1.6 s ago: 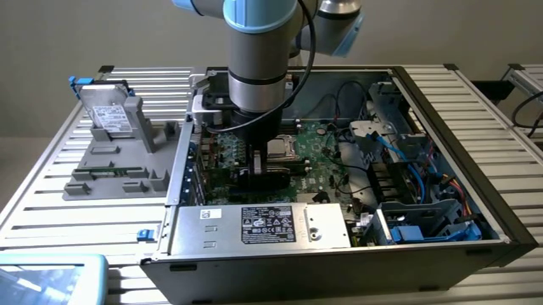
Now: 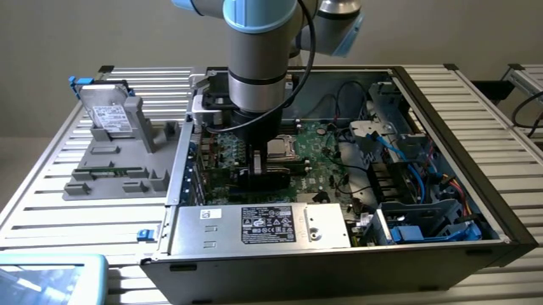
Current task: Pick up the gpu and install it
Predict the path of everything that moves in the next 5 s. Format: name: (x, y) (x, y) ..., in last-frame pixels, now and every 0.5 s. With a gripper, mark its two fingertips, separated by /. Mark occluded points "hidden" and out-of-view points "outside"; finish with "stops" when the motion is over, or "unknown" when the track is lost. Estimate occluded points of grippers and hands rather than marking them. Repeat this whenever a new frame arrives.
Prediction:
gripper: (254, 177)/(254, 184) (254, 177)/(254, 184) (254, 177)/(254, 185) (254, 177)/(254, 185) (254, 177)/(254, 185) (254, 177)/(254, 185) (254, 171)/(255, 187) (254, 163)/(255, 180) (252, 157)/(253, 174) (249, 152)/(250, 169) (249, 151)/(249, 168)

